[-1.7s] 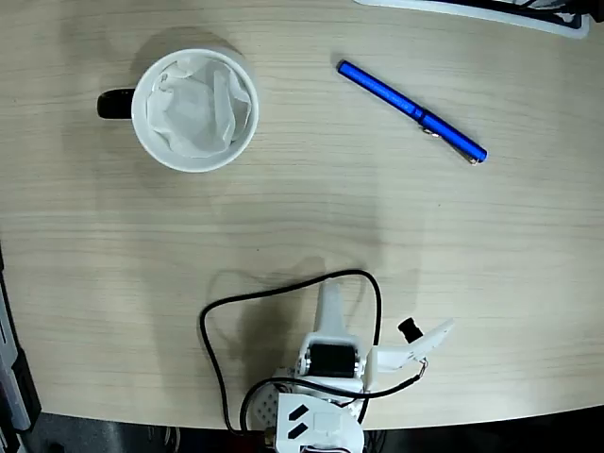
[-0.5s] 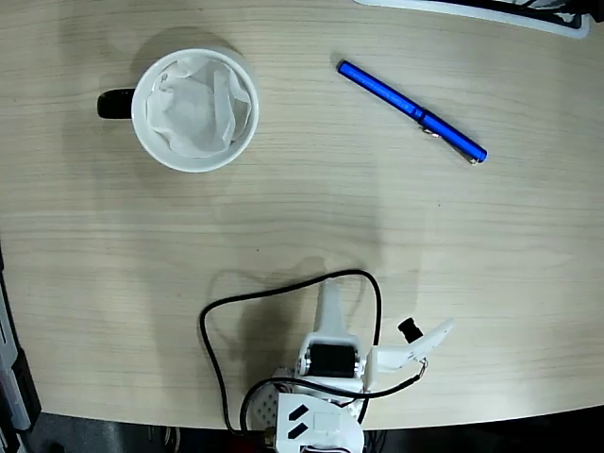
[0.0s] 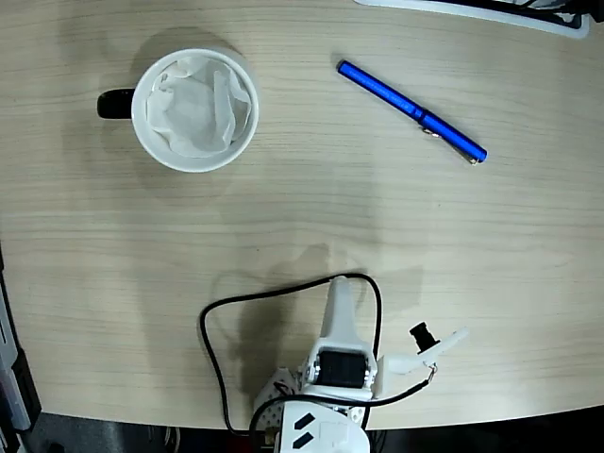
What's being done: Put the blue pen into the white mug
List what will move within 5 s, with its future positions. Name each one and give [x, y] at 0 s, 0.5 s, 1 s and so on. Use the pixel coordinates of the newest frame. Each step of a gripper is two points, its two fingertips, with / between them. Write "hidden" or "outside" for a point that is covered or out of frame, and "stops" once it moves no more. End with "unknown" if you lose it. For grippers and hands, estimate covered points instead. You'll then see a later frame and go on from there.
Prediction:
blue pen: [412, 111] [412, 111] [412, 111] [412, 111] [412, 111] [412, 110] [416, 108] [428, 124] [443, 146] [470, 174] [260, 204]
white robot gripper: [340, 277]/[339, 282] [401, 234]/[386, 249] [463, 190]/[432, 216] [491, 160]/[456, 191] [477, 145]/[450, 177] [466, 136]/[447, 165] [466, 144]/[452, 160] [485, 151]/[472, 168] [510, 159]/[497, 180] [521, 206]/[529, 236] [247, 247]/[296, 235]

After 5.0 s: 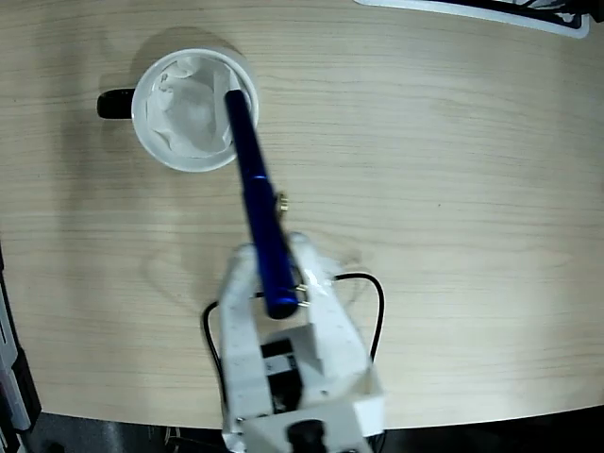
blue pen: [260, 204] [220, 184] [199, 170] [194, 159] stops
white robot gripper: [247, 247]/[296, 235] [201, 210]/[241, 200] [157, 217]/[219, 189] [114, 259]/[225, 197] [320, 259]/[325, 249] [354, 235]/[353, 239] [345, 260]/[344, 263] [341, 277]/[340, 281] [340, 279]/[339, 283] stops

